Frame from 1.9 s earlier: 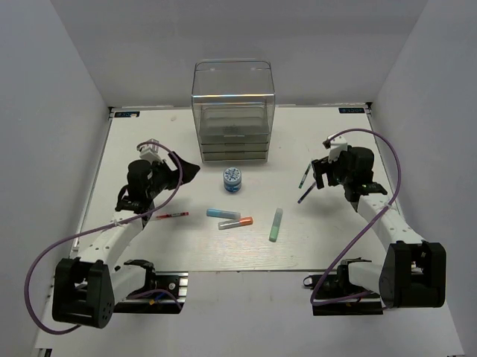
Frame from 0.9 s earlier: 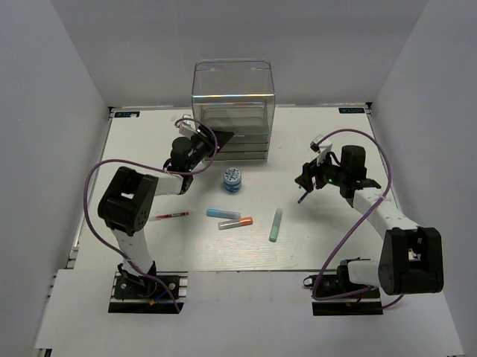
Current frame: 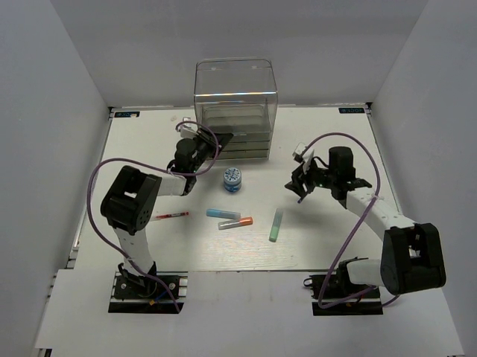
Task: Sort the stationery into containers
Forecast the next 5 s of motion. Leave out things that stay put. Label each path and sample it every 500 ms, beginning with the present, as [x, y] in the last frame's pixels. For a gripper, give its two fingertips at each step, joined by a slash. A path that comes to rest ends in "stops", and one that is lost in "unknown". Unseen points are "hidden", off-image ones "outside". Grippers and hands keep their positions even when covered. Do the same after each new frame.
clear hinged organizer lid: [236, 97] [237, 91] [236, 90] [236, 89] [236, 88] [236, 88] [236, 86] [236, 82] [236, 79] stops
blue jar with patterned lid: [233, 179] [233, 179] [233, 179] [233, 179] [231, 178] [236, 182] [242, 163] [245, 145] [244, 131] [245, 123] [246, 116]
robot's left gripper: [231, 135]/[232, 134] [230, 130]/[231, 129] [228, 131]/[231, 128] [227, 128]/[230, 126] [227, 127]/[230, 125] [226, 127]/[230, 126] [226, 127]/[230, 125] [226, 119]/[230, 118] [226, 116]/[229, 115] stops
robot's right gripper: [285, 185]/[292, 173] [269, 189]/[275, 171] [251, 190]/[253, 167] [234, 183]/[235, 161] [228, 185]/[229, 163] [231, 187]/[231, 168] [239, 169]/[244, 149] [239, 152]/[247, 133] [236, 133]/[247, 115] [239, 127]/[251, 111] [238, 118]/[251, 104]

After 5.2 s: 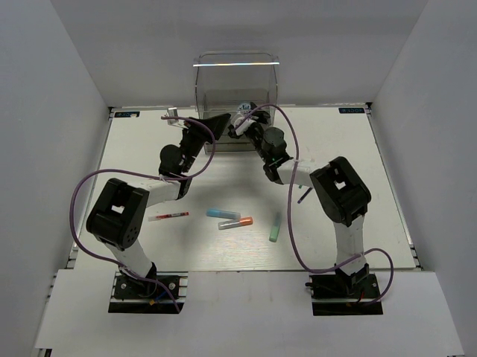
clear hinged organizer lid: [236, 77] [236, 77] [236, 79] [237, 91] stops
clear organizer drawer: [237, 127] [237, 127] [237, 127] [237, 127] [237, 127] [237, 127] [237, 127] [237, 127] [236, 134] [236, 138] [236, 139]
robot's left gripper: [225, 114]/[229, 113] [225, 114]/[229, 114] [224, 113]/[228, 113] [220, 121]/[223, 121] [218, 144]/[222, 140] [227, 145]/[231, 140] [230, 140]/[233, 136] [231, 135]/[233, 133] [231, 142]/[231, 141] [230, 155]/[236, 147] [222, 156]/[236, 144]
robot's right gripper: [238, 116]/[252, 102] [237, 114]/[252, 102] [233, 120]/[250, 104] [231, 159]/[233, 150] [255, 191]/[259, 177] [265, 200]/[270, 185] [270, 200]/[275, 186] [272, 199]/[277, 186] [272, 202]/[278, 186] [273, 216]/[273, 195] [280, 225]/[271, 212]

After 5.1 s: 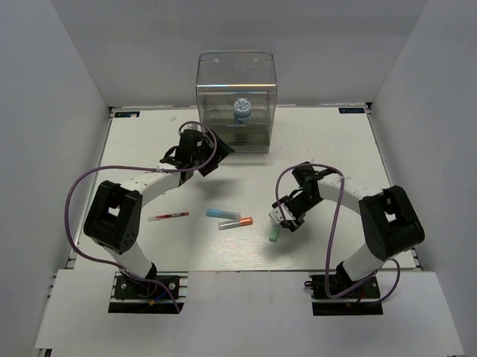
green highlighter: [276, 225] [276, 225] [266, 188] [254, 149] [250, 145] [249, 145] [249, 147] stops
blue highlighter: [224, 214] [224, 214] [224, 214] [224, 214] [224, 214] [224, 215] [228, 208] [234, 175] [236, 142] stops
orange highlighter: [236, 223] [236, 223] [236, 223] [236, 223] [236, 223] [235, 236] [235, 252] stops
robot's left gripper: [218, 165]/[233, 152] [207, 192]/[223, 175] [204, 212]/[220, 195] [207, 217]/[223, 200] [209, 218]/[224, 201] [210, 218]/[223, 204] [220, 212]/[223, 208] [231, 170]/[234, 165] [228, 140]/[230, 135] [229, 139]/[230, 134] [228, 145]/[229, 127]
robot's right gripper: [282, 227]/[272, 215] [282, 226]/[276, 221] [266, 186]/[264, 180] [257, 143]/[258, 138] [252, 141]/[254, 133] [252, 142]/[255, 129] [258, 158]/[269, 135] [270, 182]/[275, 170] [273, 190]/[275, 185] [274, 199]/[276, 194] [269, 222]/[269, 201]

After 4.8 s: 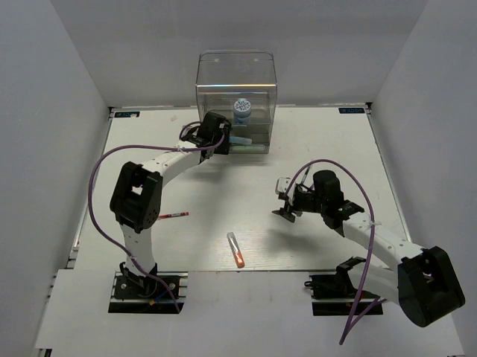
orange highlighter: [236, 250] [236, 250] [236, 250] [236, 250] [238, 250] [243, 250] [243, 244] [241, 214] [242, 179] [243, 144] hidden
robot's left gripper: [228, 144]/[230, 130] [225, 143]/[228, 124] [198, 176]/[204, 157] [179, 206]/[185, 187] [177, 211]/[184, 191] [175, 220]/[181, 200] [175, 222]/[181, 202] [181, 227]/[186, 206] [181, 231]/[188, 209] [178, 222]/[186, 201] [197, 191]/[197, 191]
robot's right gripper: [271, 211]/[275, 193] [269, 231]/[262, 211] [259, 244]/[246, 233] [247, 251]/[230, 243] [240, 251]/[224, 245] [245, 251]/[235, 247] [243, 244]/[239, 242] [242, 208]/[240, 204] [239, 138]/[240, 132] [243, 146]/[244, 139] [241, 148]/[241, 148]

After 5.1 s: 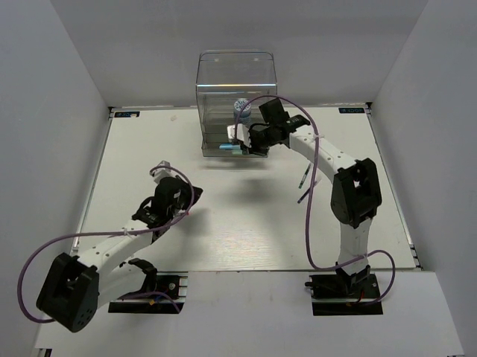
clear organizer drawer: [236, 143] [236, 141] [237, 135] [238, 124] [238, 122] stops
green highlighter: [248, 152] hidden [250, 143] hidden [251, 132] stops
blue highlighter: [236, 147] [236, 146] [237, 133] [238, 119] [238, 118] stops
robot's left gripper: [201, 190]/[201, 190] [216, 185]/[225, 180] [225, 169]/[232, 161] [233, 145]/[237, 139] [235, 142]/[239, 137] [236, 143]/[236, 143] [236, 145]/[238, 142] [237, 139]/[240, 135] [238, 133]/[238, 133] [237, 136]/[239, 132] [238, 140]/[240, 136]
robot's right gripper: [242, 154]/[242, 154] [247, 160]/[247, 160] [247, 138]/[247, 138] [254, 150]/[254, 148] [278, 166]/[280, 160] [287, 172]/[294, 160] [293, 173]/[304, 159] stops

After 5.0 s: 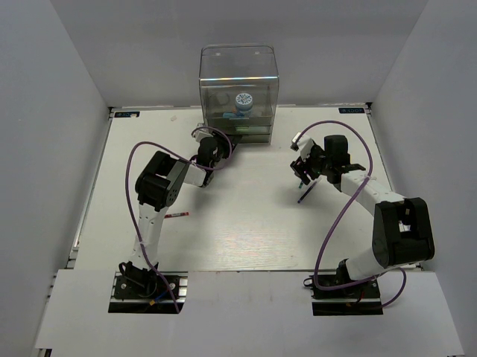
clear organizer drawer: [238, 129] [238, 128] [238, 134] [238, 140] stops
purple pen: [309, 190] [309, 190] [309, 190] [309, 190] [309, 190] [309, 190] [309, 190] [309, 190] [309, 190] [310, 191] [315, 197]
robot's left gripper: [237, 141]/[240, 136] [238, 137]/[238, 136] [236, 143]/[236, 142] [236, 147]/[237, 146] [230, 160]/[237, 150] [216, 168]/[229, 155] [189, 187]/[200, 167] [181, 209]/[189, 186] [180, 216]/[187, 193] [181, 218]/[187, 195] [181, 222]/[186, 198]
robot's right gripper: [296, 173]/[306, 159] [296, 173]/[307, 160] [295, 177]/[307, 161] [297, 175]/[310, 160] [301, 177]/[304, 165] [308, 179]/[305, 169] [313, 177]/[309, 169] [311, 175]/[306, 167] [306, 177]/[302, 169] [306, 181]/[302, 175] [308, 188]/[307, 187]

